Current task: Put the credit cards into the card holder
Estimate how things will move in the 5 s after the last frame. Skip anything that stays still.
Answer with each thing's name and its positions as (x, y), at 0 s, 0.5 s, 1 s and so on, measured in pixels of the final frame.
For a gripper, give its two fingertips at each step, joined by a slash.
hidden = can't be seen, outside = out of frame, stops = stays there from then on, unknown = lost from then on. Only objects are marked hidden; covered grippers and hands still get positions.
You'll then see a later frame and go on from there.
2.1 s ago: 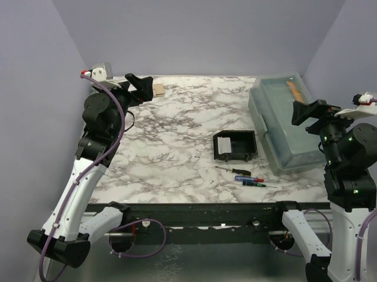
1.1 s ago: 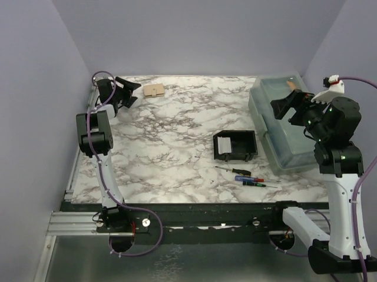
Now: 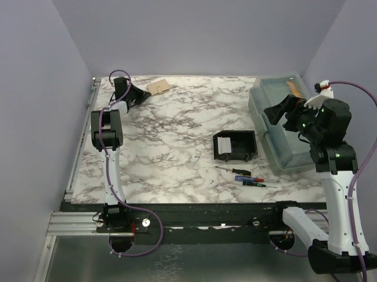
tan card holder: (158, 88) (158, 88) (158, 88) (160, 87) (164, 87) (164, 87) (164, 87) (165, 87) (168, 104) (167, 134) (167, 158)
robot's left gripper: (148, 94)/(148, 94) (145, 92)/(149, 85) (141, 86)/(144, 79) (147, 90)/(149, 85) (152, 92)/(155, 88) (156, 93)/(167, 88) (149, 74)/(162, 70) (153, 87)/(161, 83) (165, 97)/(165, 96) (159, 132)/(160, 131) (159, 156)/(161, 154)
robot's right gripper: (266, 109)/(286, 114) (261, 116)/(279, 121) (262, 112)/(280, 118) (262, 113)/(280, 118) (258, 114)/(276, 118) (255, 115)/(272, 118) (255, 115)/(272, 118) (255, 115)/(273, 119) (253, 119)/(270, 122) (205, 150)/(223, 145) (187, 157)/(194, 155)

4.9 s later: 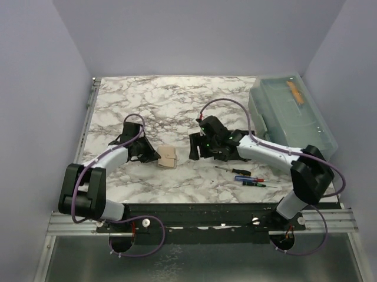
robot's left gripper: (159, 157)/(160, 156) (156, 165)/(163, 159) (159, 163)/(166, 155) (166, 160)/(166, 160) (166, 160)/(166, 160) (165, 159)/(165, 159) (163, 158)/(163, 158) (163, 159)/(163, 159) (163, 158)/(163, 158) (155, 160)/(169, 152) (159, 159)/(174, 154)
robot's right gripper: (191, 157)/(202, 154) (173, 151)/(177, 151) (174, 155)/(176, 155) (176, 156)/(181, 155) (168, 157)/(179, 152) (173, 154)/(179, 153) (189, 155)/(197, 153) (171, 151)/(183, 147) (180, 148)/(181, 147) (178, 148)/(178, 148) (177, 148)/(177, 148)

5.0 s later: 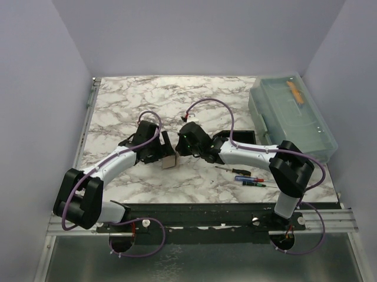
tan card holder: (170, 157) (171, 159) (172, 160) (173, 160) (171, 161) (171, 162) (174, 163) stops
robot's left gripper: (159, 159)/(174, 153) (159, 160)/(176, 155) (159, 158)/(176, 152) (157, 160)/(172, 155) (152, 160)/(166, 155) (155, 163)/(159, 161) stops
robot's right gripper: (177, 148)/(177, 148) (178, 147)/(178, 147) (178, 147)/(178, 147) (182, 150)/(182, 150) (188, 152)/(188, 152) (178, 149)/(193, 144) (168, 153)/(183, 150) (172, 155)/(186, 154) stops

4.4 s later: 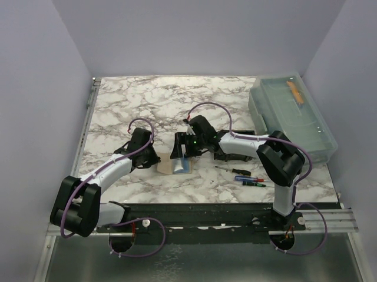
robot's left gripper: (159, 161)/(160, 160) (159, 161)/(160, 161) (159, 161)/(160, 161) (159, 161)/(160, 161) (147, 169)/(157, 161) (139, 157)/(148, 148) (164, 155)/(165, 154) (165, 164)/(165, 164) (164, 158)/(168, 155) (165, 158)/(170, 153) (166, 153)/(172, 148)
robot's right gripper: (171, 158)/(184, 157) (171, 156)/(185, 155) (171, 158)/(184, 157) (166, 161)/(177, 159) (160, 164)/(168, 164) (156, 166)/(165, 167) (165, 169)/(166, 169) (176, 166)/(178, 166) (184, 149)/(197, 147) (222, 143)/(240, 145) (215, 143)/(232, 146)

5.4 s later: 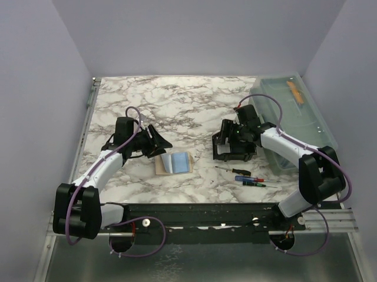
robot's left gripper: (166, 150)/(172, 145) (167, 150)/(173, 145) (167, 149)/(173, 145) (172, 149)/(178, 145) (203, 147)/(206, 146) (205, 152)/(208, 150) stops
robot's right gripper: (217, 143)/(229, 145) (222, 144)/(224, 144) (223, 143)/(226, 144) (216, 144)/(231, 147) (215, 143)/(230, 147) (213, 144)/(226, 147) (218, 144)/(224, 146) (222, 144)/(223, 144) (221, 143)/(221, 143) (223, 143)/(228, 144) (215, 145)/(229, 148)

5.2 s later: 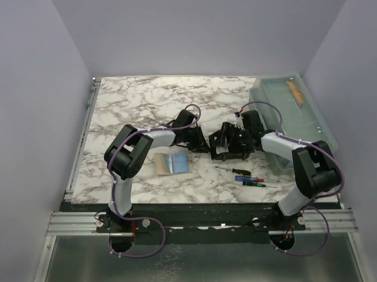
white credit card with black stripe: (221, 145) (220, 145) (220, 145) (223, 141) (219, 134) (199, 127) (182, 126) (169, 134) (168, 164) stops
robot's left gripper: (208, 151)/(210, 150) (207, 152)/(210, 151) (207, 152)/(209, 151) (207, 152)/(211, 150) (193, 139)/(203, 134) (185, 134)/(189, 127) (185, 129)/(185, 128) (166, 138)/(166, 138) (168, 164)/(168, 164) stops
robot's right gripper: (213, 145)/(226, 149) (215, 141)/(225, 144) (223, 143)/(224, 143) (227, 137)/(227, 137) (226, 130)/(226, 130) (197, 124)/(197, 124) (186, 126)/(186, 126) (179, 152)/(184, 152) (183, 166)/(183, 166) (185, 165)/(185, 165) (186, 164)/(186, 164)

